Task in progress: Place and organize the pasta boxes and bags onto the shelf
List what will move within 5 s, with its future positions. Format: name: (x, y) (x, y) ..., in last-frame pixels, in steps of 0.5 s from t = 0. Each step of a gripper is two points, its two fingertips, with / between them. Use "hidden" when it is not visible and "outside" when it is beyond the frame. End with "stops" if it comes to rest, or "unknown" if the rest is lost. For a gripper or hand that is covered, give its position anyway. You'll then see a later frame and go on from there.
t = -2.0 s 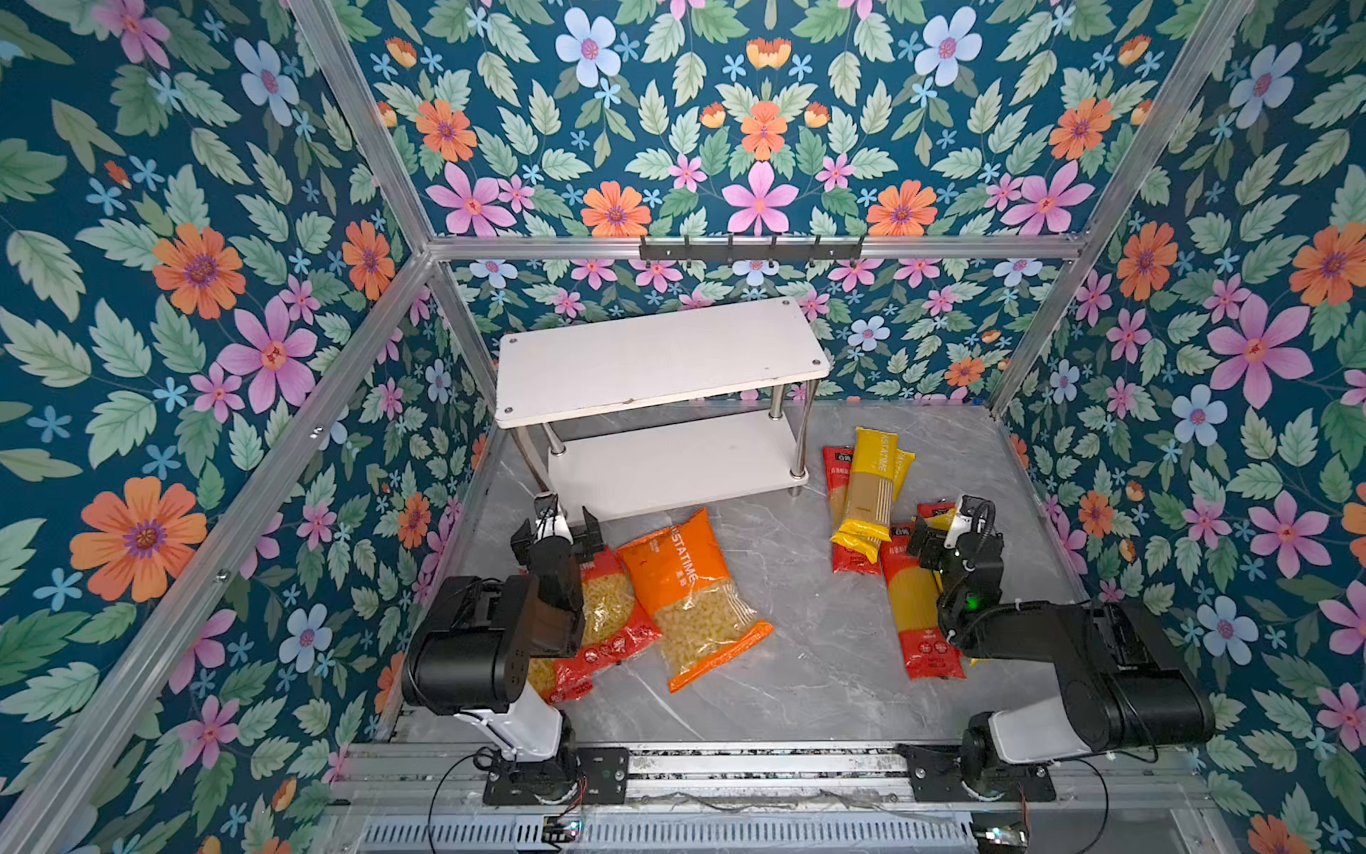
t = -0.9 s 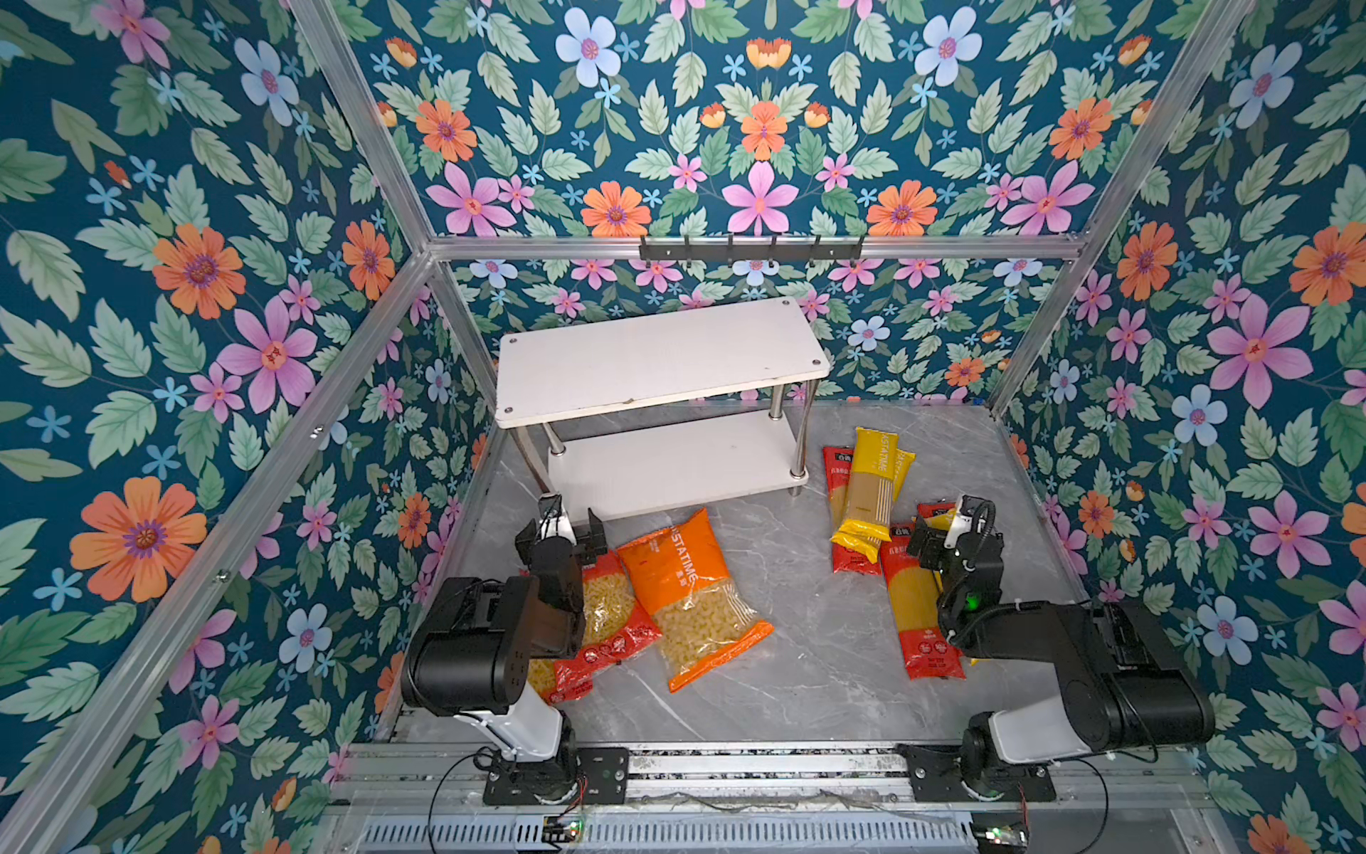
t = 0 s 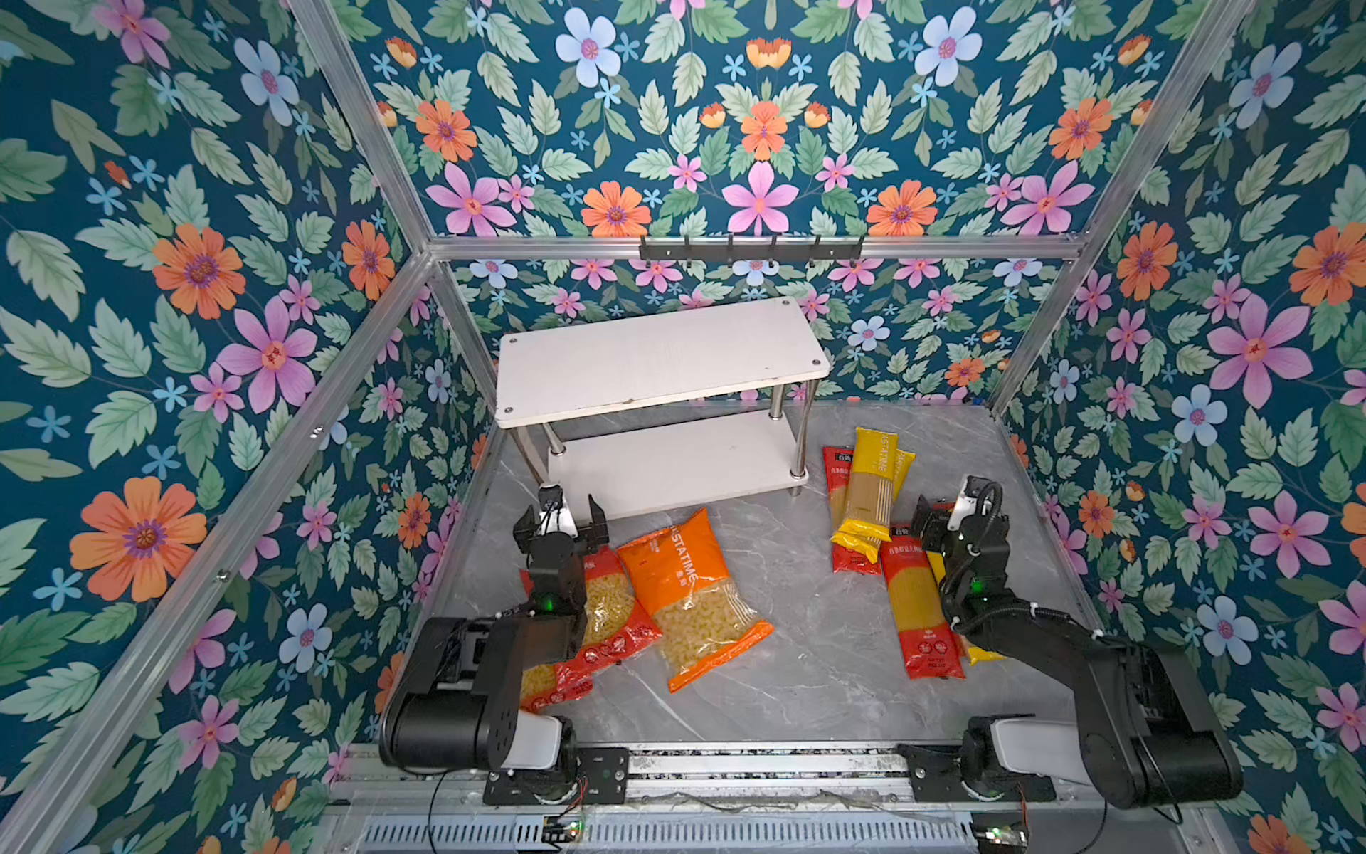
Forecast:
yellow spaghetti bag: (869, 493) (869, 493) (869, 493) (869, 493) (869, 493) (869, 493) (869, 493) (869, 493) (869, 493) (861, 505) (834, 545)
robot's left gripper: (532, 508)/(587, 499) (519, 509)/(570, 480) (624, 557)/(662, 545) (658, 568)/(695, 558) (658, 557)/(696, 546) (637, 572)/(674, 559) (633, 577)/(668, 564) (727, 567)/(764, 568) (742, 575)/(780, 576) (741, 572)/(779, 573) (748, 566)/(786, 565)
robot's right gripper: (921, 502)/(975, 511) (909, 505)/(940, 524) (771, 577)/(801, 581) (734, 599)/(759, 603) (737, 607)/(741, 609) (746, 584)/(764, 592) (734, 580)/(755, 586) (884, 518)/(907, 539) (872, 510)/(892, 529) (872, 518)/(873, 519) (849, 597)/(852, 600)

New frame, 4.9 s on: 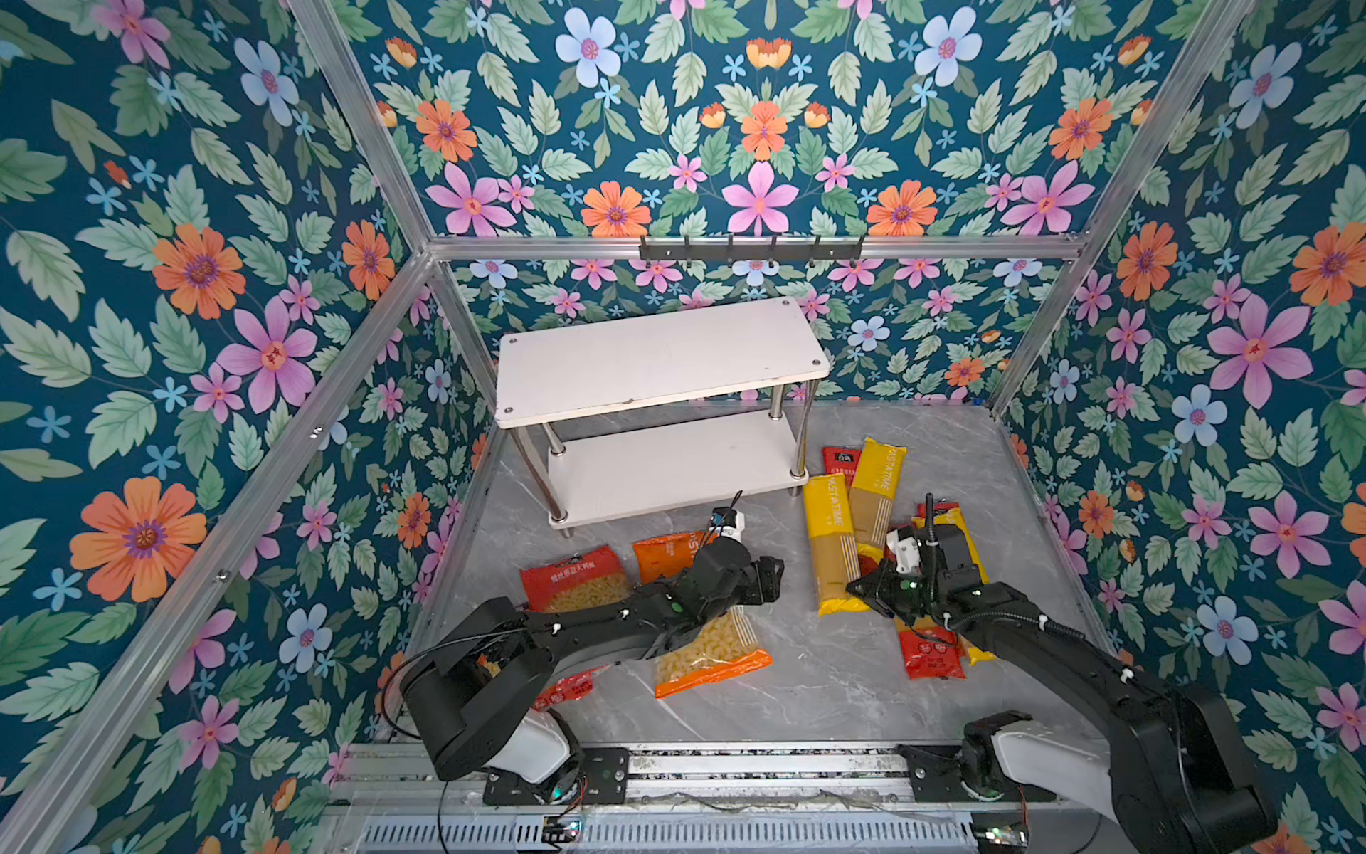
yellow spaghetti bag: (834, 542) (828, 562) (828, 562) (842, 553) (862, 517) (770, 479) (704, 448) (660, 430) (622, 406) (600, 391) (595, 390)
robot's left gripper: (743, 566)/(782, 566) (774, 573)/(808, 572) (787, 565)/(819, 567) (751, 543)/(787, 545) (738, 514)/(771, 515) (730, 470)/(757, 471) (708, 445)/(715, 442) (663, 419)/(666, 415) (621, 416)/(626, 393) (613, 440)/(614, 417) (595, 444)/(595, 429)
robot's right gripper: (849, 588)/(850, 589) (847, 573)/(869, 586) (827, 582)/(842, 594) (839, 579)/(842, 581) (858, 543)/(860, 546) (782, 514)/(785, 514) (714, 488)/(716, 488) (699, 497)/(705, 500) (658, 464)/(659, 465) (604, 426)/(609, 437) (676, 459)/(686, 472)

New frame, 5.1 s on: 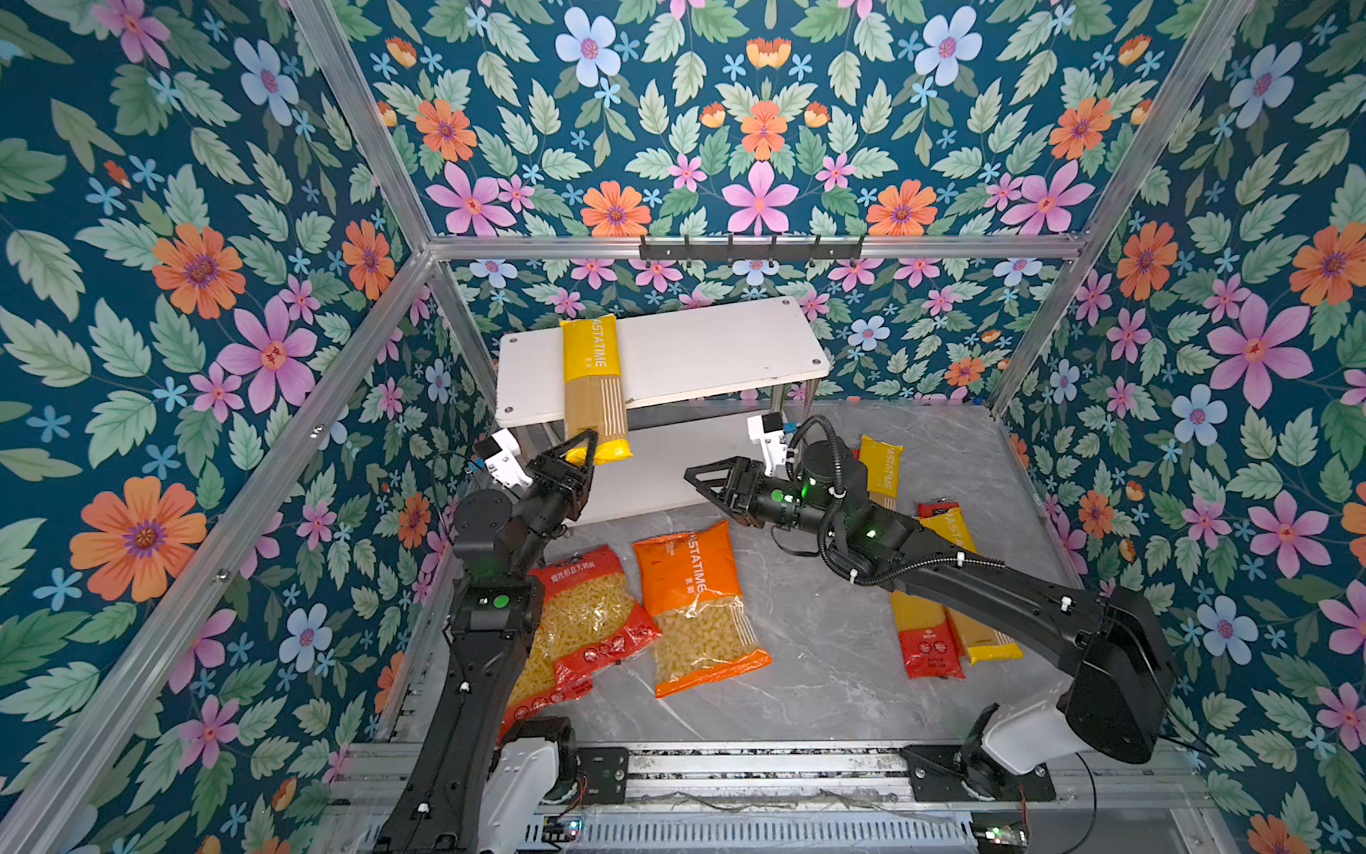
yellow spaghetti bag: (595, 391) (563, 383) (542, 386) stops
robot's left gripper: (595, 441)/(595, 433) (532, 415)/(532, 410) (535, 428)/(535, 422) (533, 439)/(533, 434) (524, 434)/(524, 429) (540, 434)/(539, 423) (459, 445)/(478, 400) (490, 446)/(518, 409) (551, 456)/(557, 426) (564, 453)/(568, 427) (545, 435)/(545, 433)
robot's right gripper: (687, 472)/(698, 484) (711, 497)/(724, 506) (737, 499)/(750, 509) (733, 509)/(747, 519) (729, 515)/(743, 525) (726, 512)/(740, 522) (732, 516)/(746, 526) (747, 516)/(760, 522) stops

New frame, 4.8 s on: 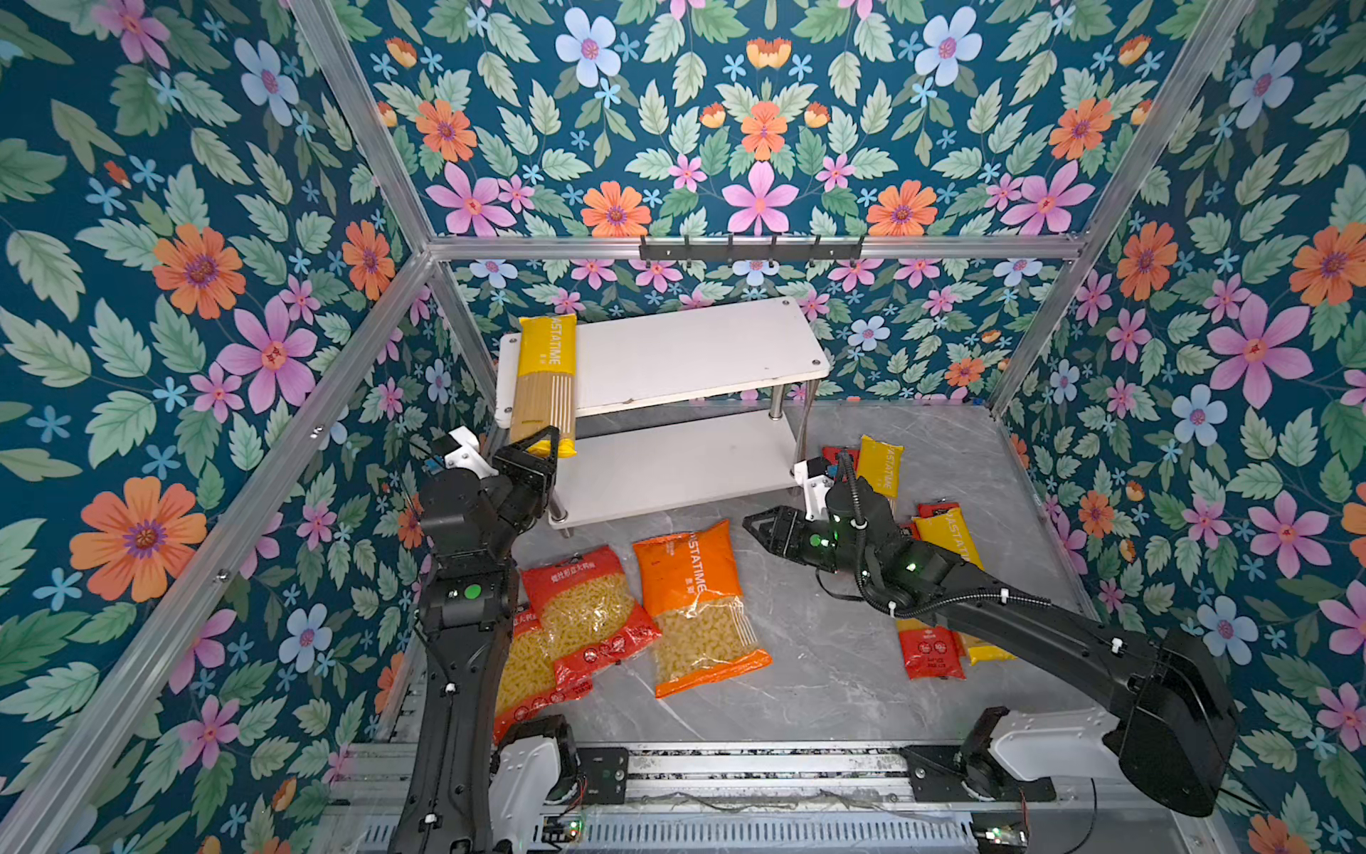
yellow spaghetti bag: (873, 500) (873, 500) (873, 500) (873, 500) (873, 500) (873, 500) (873, 497) (879, 519) (833, 529) (792, 531) (753, 530)
robot's left gripper: (554, 438)/(555, 429) (535, 431)/(534, 425) (535, 438)/(535, 408) (628, 508)/(654, 492) (715, 556)/(754, 561) (775, 566)/(816, 585) (770, 561)/(810, 580) (754, 539)/(796, 548) (738, 516)/(779, 520) (736, 497)/(766, 503) (729, 486)/(744, 486)
robot's right gripper: (745, 522)/(759, 528) (745, 522)/(761, 528) (746, 524)/(761, 529) (750, 531)/(767, 537) (829, 534)/(846, 544) (891, 514)/(912, 529) (874, 497)/(886, 507) (883, 514)/(887, 518) (847, 529)/(850, 530) (771, 540)/(773, 537) (748, 536)/(750, 534)

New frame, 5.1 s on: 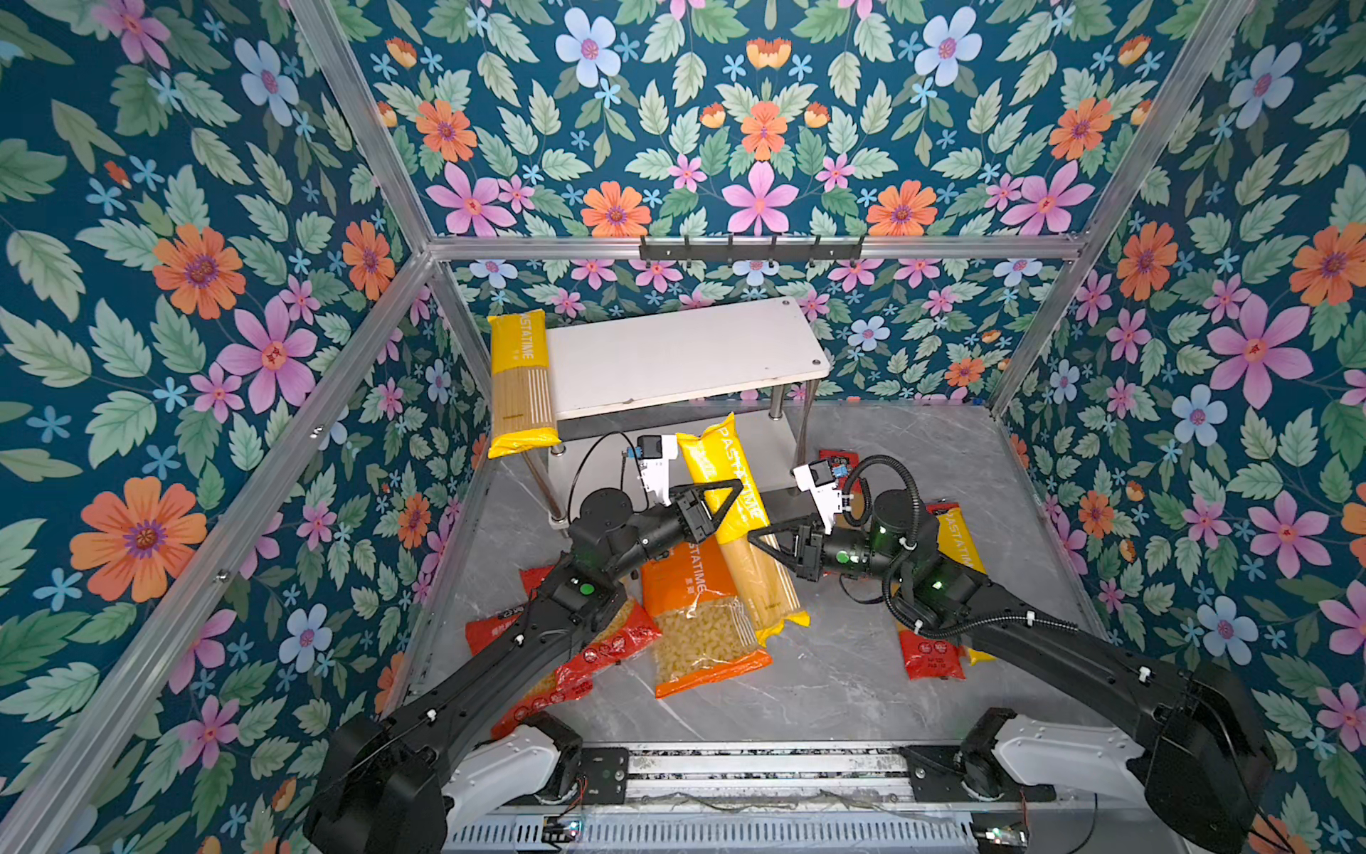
yellow spaghetti bag: (745, 529) (718, 505) (701, 487) (682, 455) (649, 391) (621, 376) (611, 374) (602, 372) (598, 371) (586, 373) (583, 374)
robot's left gripper: (734, 485)/(742, 485) (704, 446)/(708, 446) (699, 441)/(702, 441) (680, 451)/(690, 448) (670, 532)/(690, 529) (665, 557)/(688, 551) (688, 558)/(710, 554) stops
robot's right gripper: (748, 536)/(750, 534) (755, 557)/(766, 549) (748, 557)/(749, 553) (733, 516)/(734, 516) (673, 414)/(676, 417) (632, 409)/(645, 423) (639, 423)/(651, 436) (604, 420)/(607, 424) (605, 422)/(607, 423) (598, 423)/(599, 425) (593, 420)/(602, 432)

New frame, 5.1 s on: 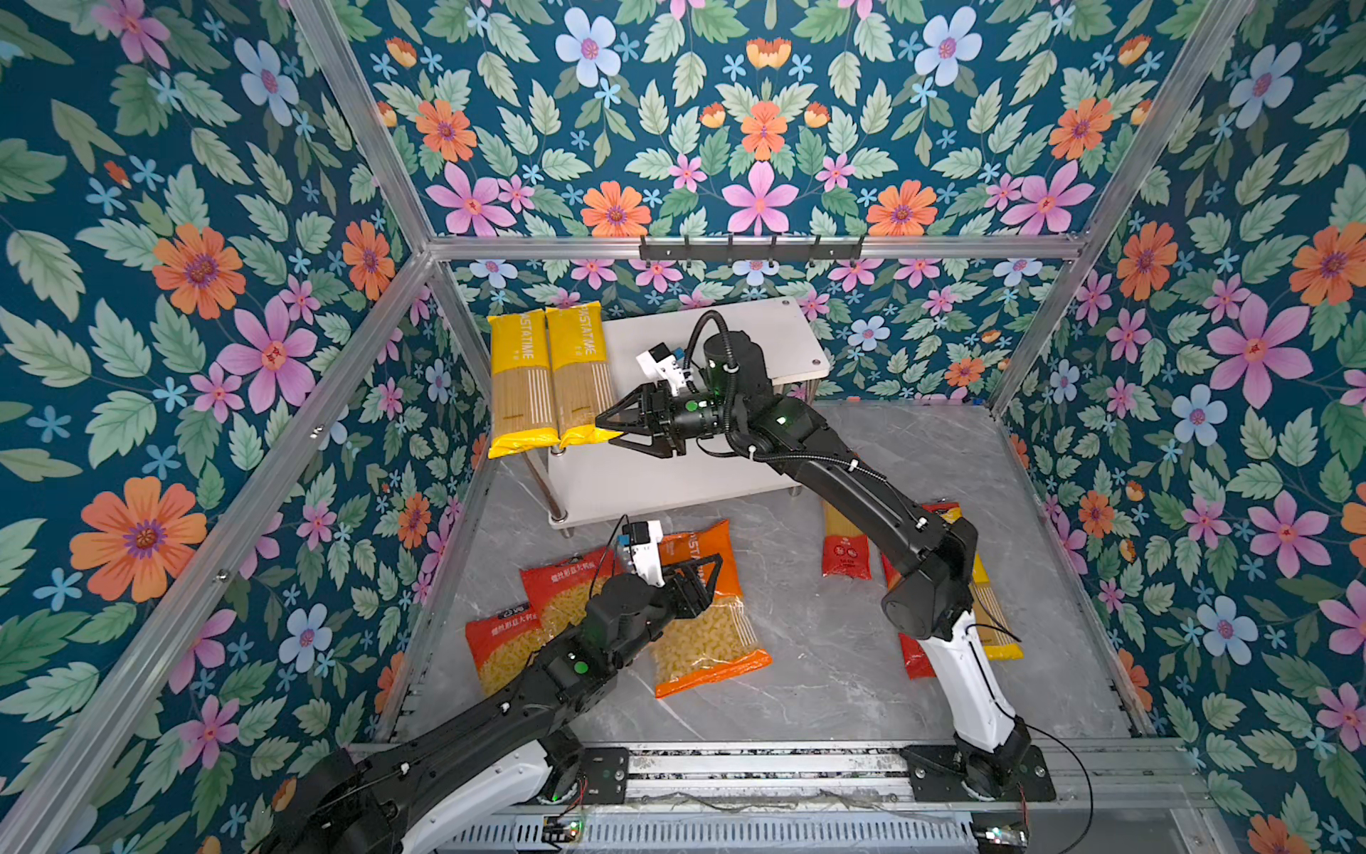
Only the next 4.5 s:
yellow spaghetti bag: (967, 585) (967, 585) (967, 585) (949, 577) (926, 566) (925, 565) (921, 562) (916, 556) (907, 543) (867, 508)
red spaghetti bag: (916, 600) (916, 600) (916, 600) (890, 592) (855, 580) stops
red spaghetti bag: (958, 574) (958, 574) (958, 574) (947, 570) (931, 564) stops
robot's left gripper: (697, 563)/(721, 560) (748, 574)/(776, 583) (805, 575)/(832, 591) (803, 576)/(830, 591) (809, 571)/(836, 584) (828, 580)/(855, 594) (832, 591)/(859, 605) (830, 593)/(856, 608) (809, 570)/(835, 582) (786, 562)/(809, 574)
robot's right gripper: (597, 421)/(609, 436) (748, 484)/(760, 496) (928, 558)/(962, 587) (948, 589)/(979, 619) (879, 568)/(908, 596) (919, 566)/(942, 599) (916, 545)/(934, 571) (914, 552)/(921, 564) (909, 547)/(911, 550) (871, 512)/(873, 512)

